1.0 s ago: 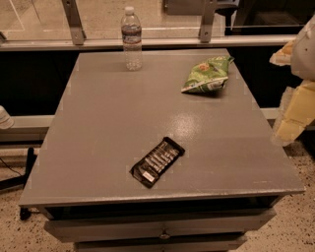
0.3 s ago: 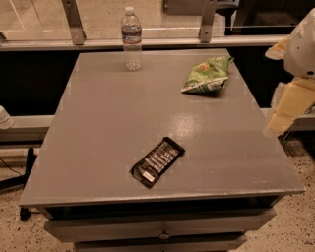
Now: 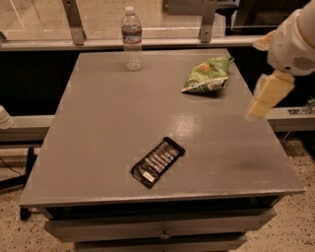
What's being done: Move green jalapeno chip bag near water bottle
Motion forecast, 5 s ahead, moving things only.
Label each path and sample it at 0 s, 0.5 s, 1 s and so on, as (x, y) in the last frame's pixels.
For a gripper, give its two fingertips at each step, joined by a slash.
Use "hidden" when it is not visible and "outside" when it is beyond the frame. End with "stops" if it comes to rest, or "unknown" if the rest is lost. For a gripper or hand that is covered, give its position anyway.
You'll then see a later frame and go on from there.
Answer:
green jalapeno chip bag: (207, 75) (207, 75) (207, 75) (207, 75) (207, 75) (206, 71) (204, 68) (188, 67) (172, 67) (159, 66) (149, 65)
robot gripper with yellow fingers: (250, 118)/(254, 45) (227, 103)/(238, 41) (214, 95)/(230, 43) (210, 94)/(225, 51) (210, 87)/(219, 62) (212, 77)/(214, 69) (209, 70)/(211, 66) (193, 68)/(195, 64) (176, 70)/(179, 64) (163, 70)/(165, 64) (153, 68)/(156, 62)

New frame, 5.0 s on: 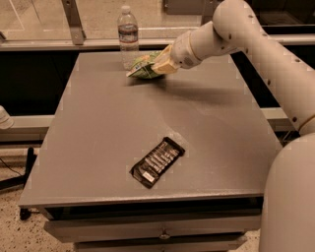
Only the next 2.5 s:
robot gripper with yellow fingers: (153, 68)/(156, 62) (151, 67)/(154, 60) (152, 73)/(154, 59) (155, 81)/(158, 53) (165, 89)/(170, 38) (198, 86)/(204, 32)

